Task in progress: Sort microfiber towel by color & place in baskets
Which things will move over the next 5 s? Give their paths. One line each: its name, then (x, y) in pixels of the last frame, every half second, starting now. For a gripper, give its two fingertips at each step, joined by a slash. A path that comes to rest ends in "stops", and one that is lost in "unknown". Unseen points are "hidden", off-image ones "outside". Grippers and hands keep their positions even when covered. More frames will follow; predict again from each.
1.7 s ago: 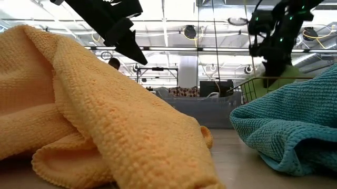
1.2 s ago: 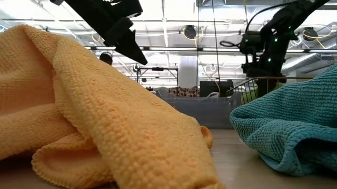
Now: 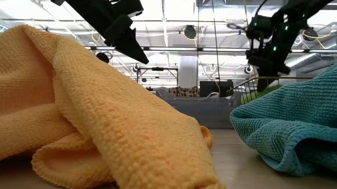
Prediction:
green microfiber towel: (273, 104) (273, 108) (274, 111) (274, 113) hidden hidden hidden hidden hidden hidden hidden
robot's left gripper: (145, 61)/(147, 62) (147, 60)/(150, 60) (147, 60)/(149, 60) (148, 60)/(150, 60) (148, 60)/(150, 60) (148, 60)/(150, 60) (135, 76)/(137, 74) (128, 80)/(130, 78) (129, 80)/(131, 77) (131, 78)/(132, 76) (133, 76)/(134, 75)
robot's right gripper: (258, 93)/(258, 93) (261, 113)/(261, 113) (259, 98)/(259, 98) (263, 104)/(263, 104) (264, 118)/(264, 118) (250, 94)/(250, 94) (246, 114)/(246, 114) (254, 101)/(254, 101) (254, 89)/(254, 89) (266, 82)/(266, 82) (303, 86)/(303, 86)

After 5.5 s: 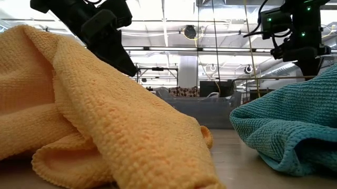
teal microfiber towel: hidden hidden hidden hidden hidden hidden hidden (117, 18) (142, 20) (159, 23) (161, 30)
robot's left gripper: (134, 75)/(136, 73) (135, 75)/(136, 73) (105, 94)/(106, 96) (48, 91)/(45, 90) (29, 112)/(25, 116) (32, 133)/(30, 136) (59, 98)/(59, 97) (124, 10)/(124, 10) (150, 1)/(150, 0) (160, 20)/(160, 20) (166, 20)/(166, 19)
robot's right gripper: (312, 85)/(312, 85) (313, 83)/(313, 83) (259, 64)/(259, 64) (229, 46)/(229, 46) (224, 58)/(224, 58) (220, 54)/(220, 54) (216, 43)/(216, 43) (204, 18)/(204, 18) (188, 39)/(188, 39) (193, 50)/(193, 50) (190, 43)/(190, 43)

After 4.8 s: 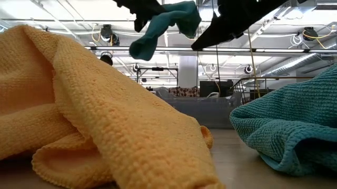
teal microfiber towel: (166, 26) (154, 38) (147, 33) (153, 28) (158, 22) (170, 34) (182, 46) (192, 59) (191, 73) (191, 88) (190, 92)
robot's left gripper: (168, 18)/(168, 17) (159, 29)/(159, 28) (158, 21)/(158, 20) (172, 6)/(172, 5) (179, 10)/(179, 9) (177, 8)/(177, 3) (139, 24)/(141, 15) (143, 47)/(145, 37) (155, 44)/(156, 33) (164, 48)/(165, 37) (163, 49)/(164, 38)
robot's right gripper: (192, 48)/(192, 48) (181, 23)/(183, 22) (166, 17)/(176, 20) (158, 17)/(170, 25) (156, 9)/(168, 25) (162, 18)/(163, 19) (174, 29)/(174, 29) (191, 58)/(192, 58) (196, 88)/(196, 88) (192, 94)/(192, 94) (192, 99)/(192, 97)

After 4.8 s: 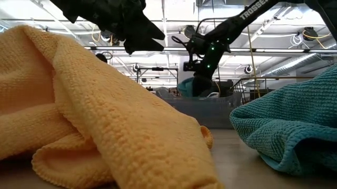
teal microfiber towel: (295, 125) (295, 125) (295, 125) (295, 125) (295, 125) (294, 128) (290, 134) (280, 111) (235, 40) (211, 20) (206, 21)
robot's left gripper: (163, 49)/(164, 38) (163, 49)/(164, 38) (161, 51)/(162, 41) (161, 52)/(161, 42) (158, 36)/(153, 21) (155, 33)/(148, 14) (155, 49)/(149, 32) (159, 39)/(152, 19) (177, 2)/outside (184, 5)/outside (182, 24)/(184, 9)
robot's right gripper: (192, 98)/(192, 97) (198, 102)/(199, 98) (195, 73)/(197, 70) (234, 27)/(230, 35) (315, 25)/(281, 51) outside/(297, 114) (334, 170)/(302, 154) (278, 121)/(276, 120) (225, 22)/(225, 22) (210, 8)/(210, 8) (207, 6)/(207, 6)

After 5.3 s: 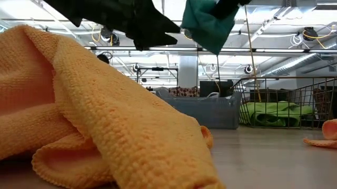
teal microfiber towel: (209, 23) (194, 52) (191, 88) (191, 104) (191, 105) (191, 105) hidden hidden hidden hidden hidden
robot's left gripper: (177, 41)/(179, 30) (172, 52)/(175, 44) (172, 56)/(175, 48) (172, 57)/(175, 49) (173, 56)/(175, 48) (173, 56)/(175, 48) (172, 58)/(173, 51) (172, 58)/(173, 51) (148, 49)/(145, 32) (81, 40)/outside (58, 56)/outside
robot's right gripper: (208, 20)/(208, 20) (194, 51)/(194, 51) (190, 86)/(191, 86) (192, 104)/(192, 104) (195, 89)/(198, 88) (188, 90)/(189, 89) (189, 108)/(189, 108) (192, 89)/(192, 88) (211, 39)/(212, 43) (227, 33)/(225, 39) (224, 33)/(221, 39)

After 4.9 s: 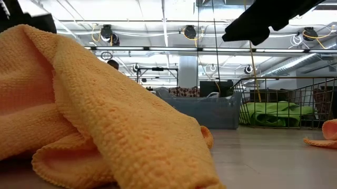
orange microfiber towel: (97, 115) (97, 115) (97, 116) (101, 104) (109, 75) (118, 47) (128, 40) (141, 32) (143, 31) (145, 29) (146, 28)
robot's left gripper: (55, 42)/outside (63, 84)/outside (78, 104)/(64, 35) (86, 97)/(81, 66) (131, 33)/(131, 31) outside outside outside outside outside outside
robot's right gripper: (225, 33)/(223, 39) (220, 29)/(218, 36) (220, 28)/(217, 35) (220, 28)/(217, 35) (228, 21)/(223, 30) (227, 19)/(223, 28) outside outside outside outside (160, 6)/(171, 19)

